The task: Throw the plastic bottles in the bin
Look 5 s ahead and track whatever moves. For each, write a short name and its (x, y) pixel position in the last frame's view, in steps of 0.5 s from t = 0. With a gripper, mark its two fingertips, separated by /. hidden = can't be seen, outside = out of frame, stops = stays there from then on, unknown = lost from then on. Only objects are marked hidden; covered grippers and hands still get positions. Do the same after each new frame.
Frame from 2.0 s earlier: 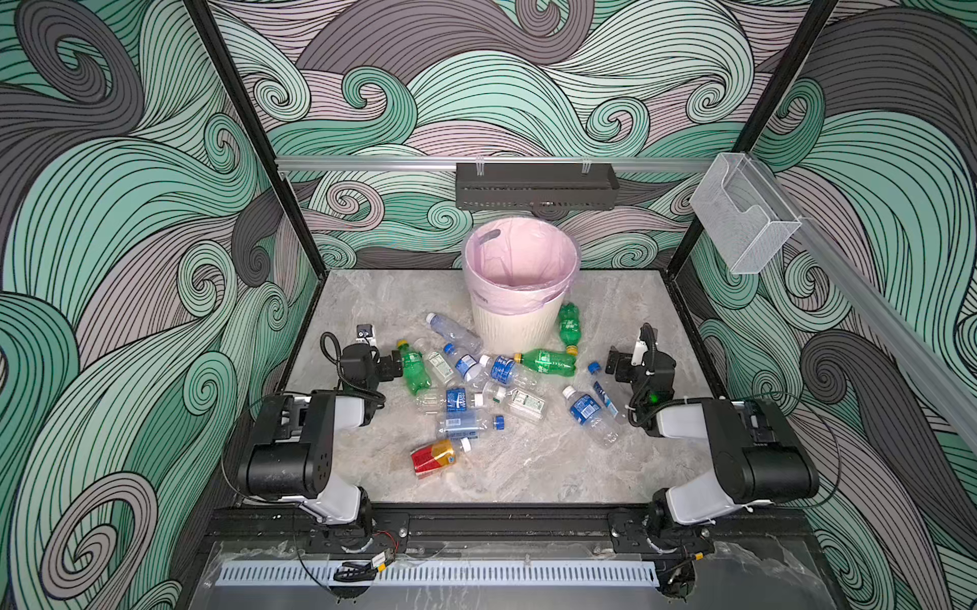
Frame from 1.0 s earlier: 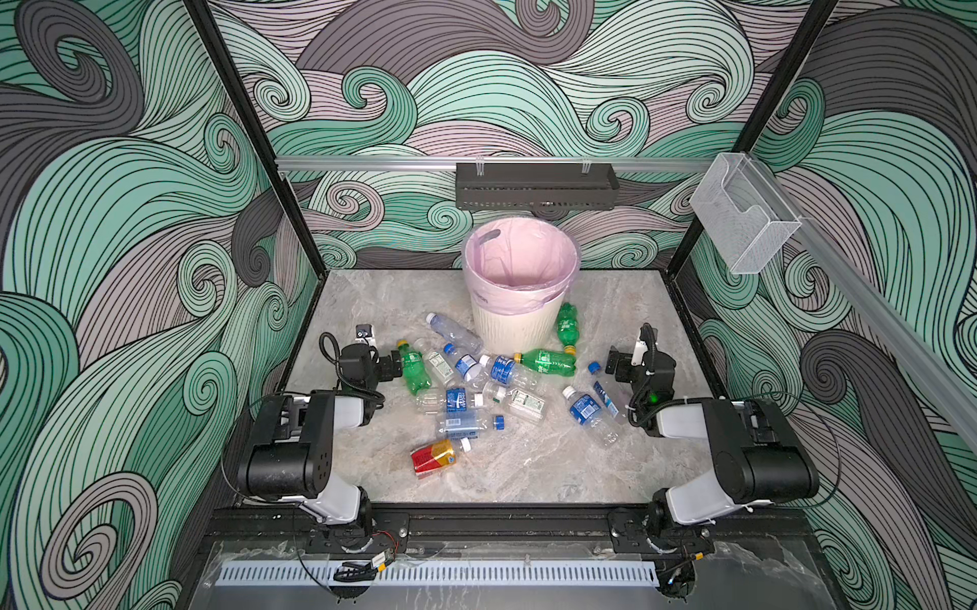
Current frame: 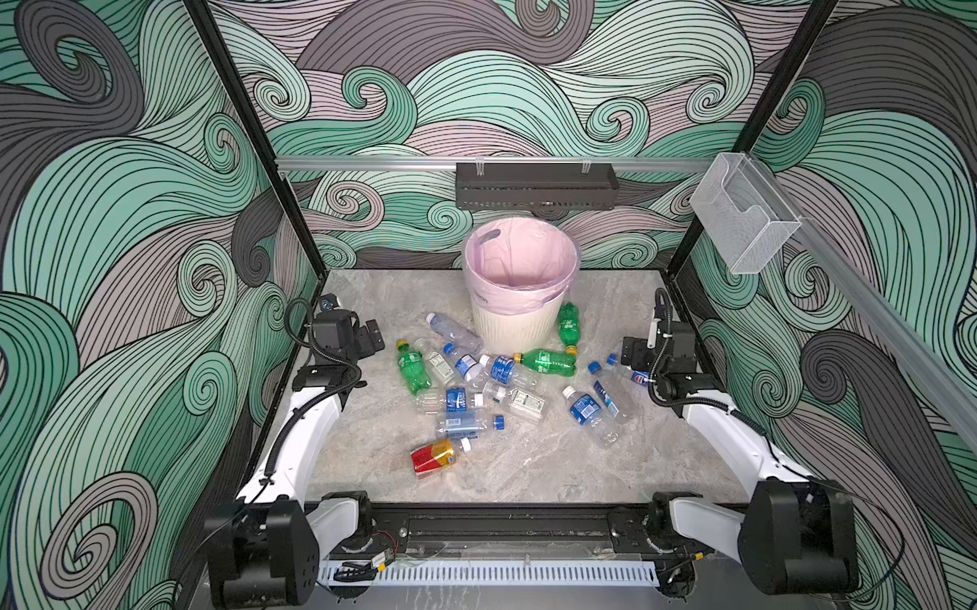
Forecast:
clear bottle with blue cap and blue label: (638, 375) (638, 375) (640, 374) (641, 373) (642, 371) (647, 365) (648, 355) (630, 325) (617, 319) hidden hidden
left gripper: (383, 345)/(376, 323) (383, 364)/(377, 340) (385, 373)/(380, 346) (386, 375)/(382, 347) (386, 376)/(382, 349) (386, 379)/(382, 350) (386, 383)/(382, 354) (388, 383)/(383, 354) (390, 381)/(385, 352) (392, 376)/(384, 348) (397, 369)/(385, 343)
right gripper: (621, 361)/(624, 339) (626, 372)/(629, 347) (624, 381)/(627, 356) (633, 381)/(623, 358) (645, 381)/(622, 356) (653, 380)/(627, 354) (650, 370)/(628, 349) (625, 339)/(608, 319) (615, 336)/(596, 309) (572, 292)/(553, 267) (600, 320)/(580, 285)

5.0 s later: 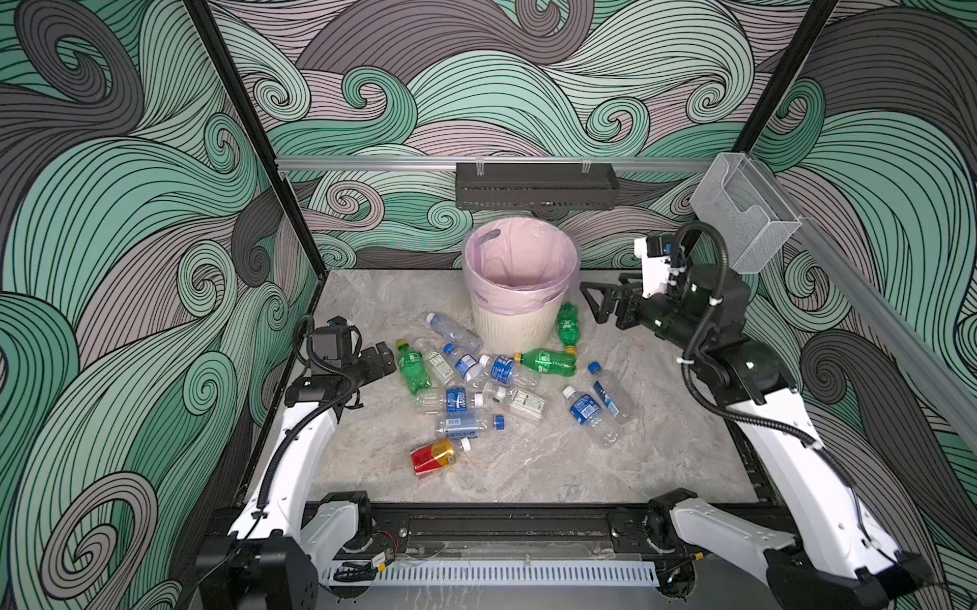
green bottle with yellow cap: (414, 369) (414, 369) (411, 371) (406, 371) (405, 360) (408, 335) (473, 257) hidden hidden hidden hidden
left gripper: (397, 369)/(385, 343) (412, 375)/(411, 349) (400, 381)/(423, 368) (394, 381)/(420, 375) (394, 379)/(420, 370) (401, 367)/(427, 353) (469, 269)/(483, 250) (446, 300)/(458, 276) (426, 369)/(432, 342) (421, 377)/(424, 349) (420, 383)/(423, 354)
right gripper: (600, 320)/(580, 285) (601, 396)/(589, 366) (601, 407)/(589, 380) (599, 404)/(586, 377) (596, 402)/(584, 375) (594, 401)/(582, 375) (597, 401)/(585, 374) (600, 400)/(589, 377) (601, 403)/(595, 381) (601, 398)/(597, 377) (621, 400)/(600, 389)

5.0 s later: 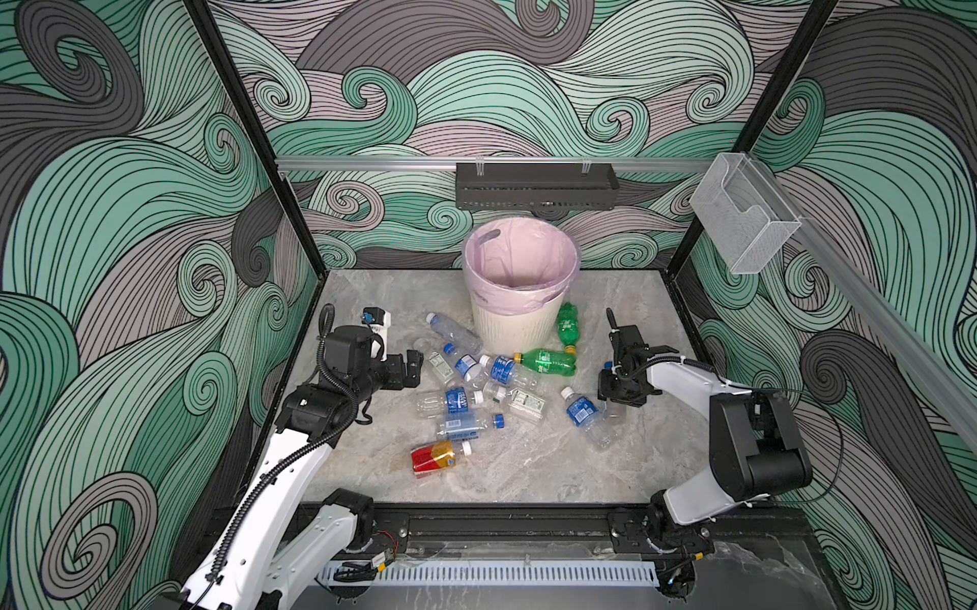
blue-capped bottle with narrow blue label: (612, 393) (621, 360) (581, 303) (525, 238) hidden hidden hidden hidden hidden hidden hidden
red and yellow bottle: (438, 456) (438, 456) (438, 456) (438, 456) (438, 456) (438, 456) (436, 459) (442, 463) (448, 469) (454, 445) (452, 391)
left gripper: (420, 383)/(423, 354) (420, 384)/(423, 355) (421, 388)/(425, 359) (423, 392)/(427, 364) (426, 412)/(438, 386) (456, 450)/(472, 427) (439, 465)/(463, 456) (428, 470)/(460, 477) (430, 478)/(462, 485) (437, 456)/(466, 458) (438, 411)/(463, 403)
right gripper: (621, 400)/(600, 389) (624, 379)/(610, 362) (592, 320)/(577, 299) (548, 247)/(528, 221) (582, 310)/(562, 276) (594, 352)/(580, 326) (596, 359)/(584, 336) (600, 362)/(588, 339) (603, 363)/(591, 341) (601, 369)/(589, 348) (596, 374)/(585, 354)

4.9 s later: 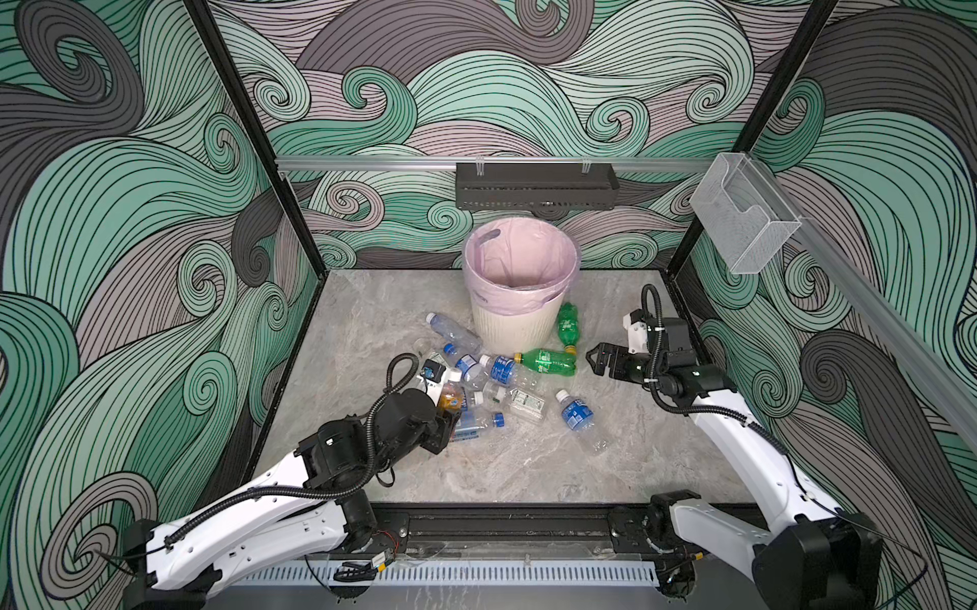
red and yellow bottle: (449, 406) (464, 331) hidden hidden hidden hidden hidden hidden hidden hidden hidden
white-capped bottle with blue label: (582, 421) (582, 421) (582, 421) (582, 421) (581, 422) (577, 421) (578, 417) (587, 387) (587, 328) (531, 279) hidden
left gripper: (435, 425)/(459, 418) (452, 352)/(476, 343) (460, 345)/(476, 322) (455, 365)/(463, 335) (438, 403)/(441, 372) (438, 404)/(441, 373) (438, 402)/(441, 372) (437, 400)/(440, 369) (438, 398)/(442, 368) (439, 405)/(445, 376) (452, 418)/(464, 393)
right gripper: (597, 374)/(586, 354) (594, 375)/(582, 355) (596, 386)/(582, 367) (590, 399)/(575, 383) (581, 414)/(565, 404) (585, 421)/(562, 416) (588, 420)/(565, 417) (594, 404)/(572, 389) (592, 356)/(569, 332) (544, 285)/(526, 265) (574, 325)/(559, 302)

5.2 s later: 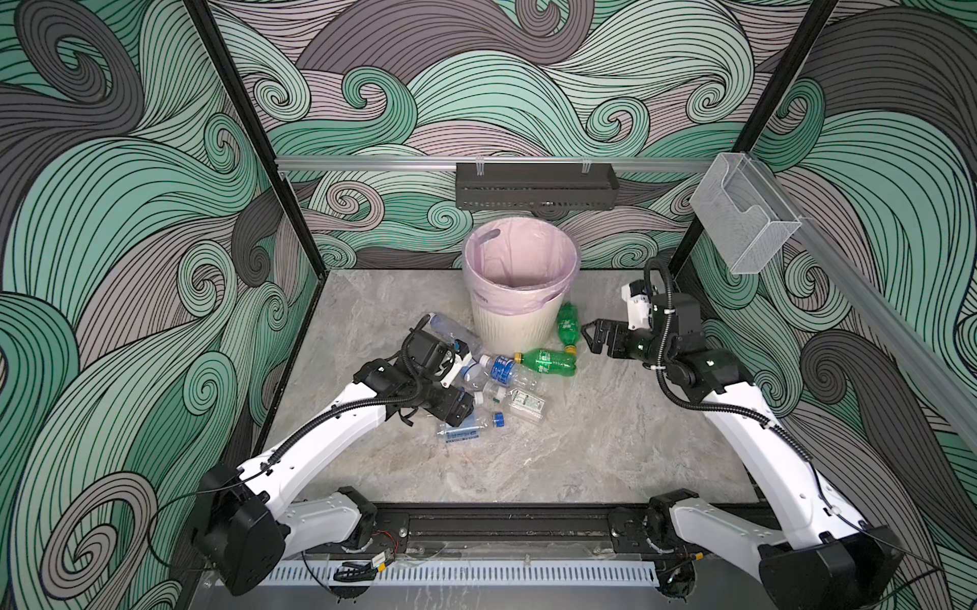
pale blue bottle with blue cap: (469, 425) (471, 431) (473, 442) (471, 434) (461, 399) (450, 358) (518, 262) hidden hidden hidden hidden
left gripper: (458, 424)/(473, 401) (469, 437)/(487, 420) (469, 441)/(491, 437) (464, 436)/(487, 432) (452, 410)/(475, 404) (438, 379)/(463, 370) (516, 236)/(534, 206) (472, 326)/(484, 293) (437, 400)/(441, 368) (430, 400)/(433, 366) (429, 404)/(431, 371)
right gripper: (594, 352)/(580, 326) (600, 369)/(588, 347) (601, 372)/(589, 349) (601, 376)/(590, 354) (600, 380)/(588, 360) (597, 385)/(585, 365) (595, 387)/(583, 369) (580, 396)/(563, 380) (542, 412)/(525, 400) (524, 429)/(507, 413) (524, 429)/(508, 412)

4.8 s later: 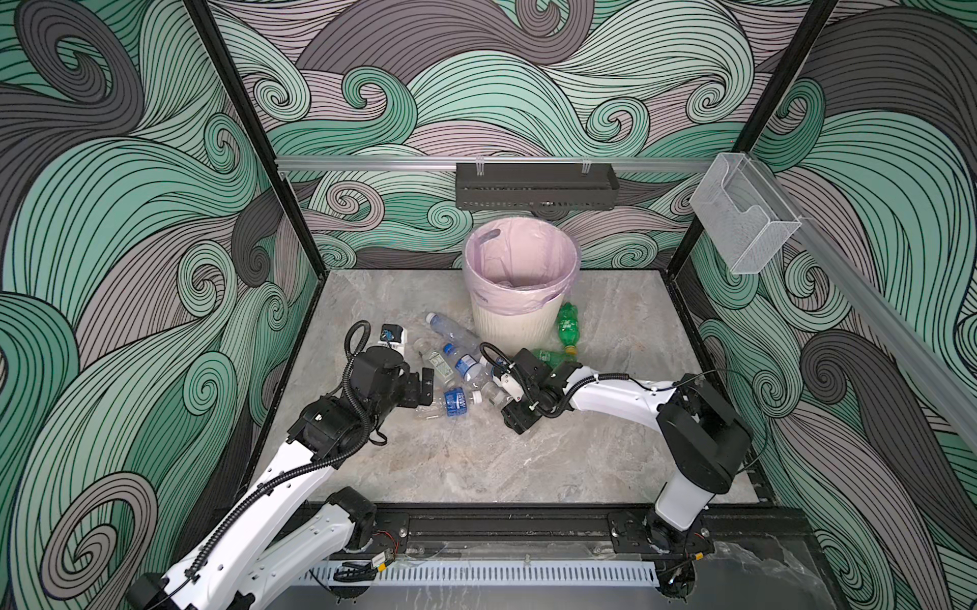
clear bottle with white label: (508, 404) (521, 400) (563, 375) (576, 315) (524, 277) (518, 278) stops
white-capped bottle with blue label: (447, 401) (447, 401) (447, 401) (447, 401) (447, 401) (447, 402) (449, 404) (454, 410) (461, 417) (456, 400) (440, 384)
left gripper: (430, 403)/(432, 369) (427, 407)/(430, 375) (431, 402)/(434, 370) (435, 400)/(439, 368) (437, 408)/(445, 377) (446, 407)/(460, 383) (455, 408)/(471, 388) (457, 413)/(474, 401) (452, 419)/(476, 420) (444, 410)/(468, 410) (429, 400)/(452, 393)
right gripper: (519, 430)/(502, 413) (533, 429)/(516, 410) (572, 413)/(553, 393) (587, 359)/(563, 335) (537, 306)/(522, 280) (568, 347)/(556, 321) (591, 379)/(581, 352) (594, 381)/(583, 354) (596, 381)/(586, 354) (593, 380)/(584, 354) (588, 379)/(578, 355)

